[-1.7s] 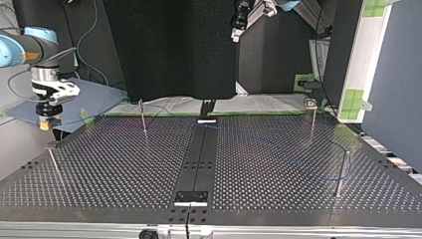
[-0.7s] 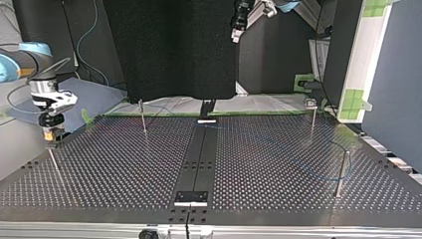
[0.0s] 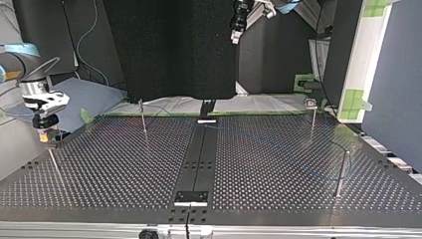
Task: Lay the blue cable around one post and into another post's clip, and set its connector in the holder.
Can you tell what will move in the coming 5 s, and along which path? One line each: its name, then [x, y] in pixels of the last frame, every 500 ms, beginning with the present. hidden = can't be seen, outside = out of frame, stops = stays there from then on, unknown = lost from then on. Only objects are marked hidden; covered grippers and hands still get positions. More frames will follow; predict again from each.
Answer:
robot's right gripper: [49, 135] [52, 137] [51, 138] [56, 137] [56, 139] [53, 142] [53, 142] [54, 143] [54, 143] [49, 142] [46, 142]

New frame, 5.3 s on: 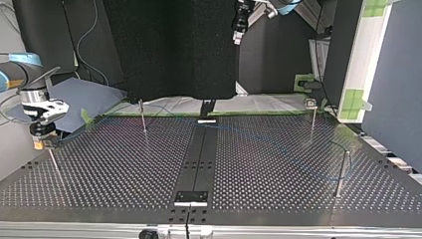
robot's right gripper: [46, 142] [48, 142] [49, 142] [52, 142] [55, 143] [56, 143] [60, 144] [62, 144] [67, 143] [71, 140] [74, 138]

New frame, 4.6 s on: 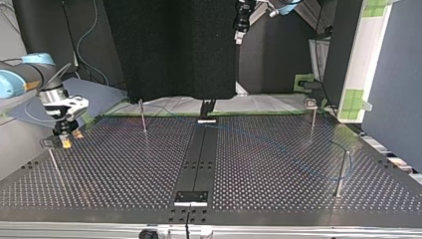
robot's left gripper: [237, 40] [238, 41] [238, 40] [238, 40] [239, 40] [239, 40] [239, 40] [237, 43] [233, 54] [235, 54] [242, 50]
robot's right gripper: [72, 140] [74, 138] [72, 136] [75, 136] [73, 136] [74, 134] [75, 133] [96, 126] [123, 113] [139, 106] [156, 91]

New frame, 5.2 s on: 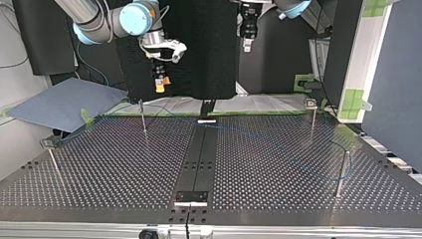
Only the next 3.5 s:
robot's right gripper: [163, 85] [183, 71] [186, 63] stops

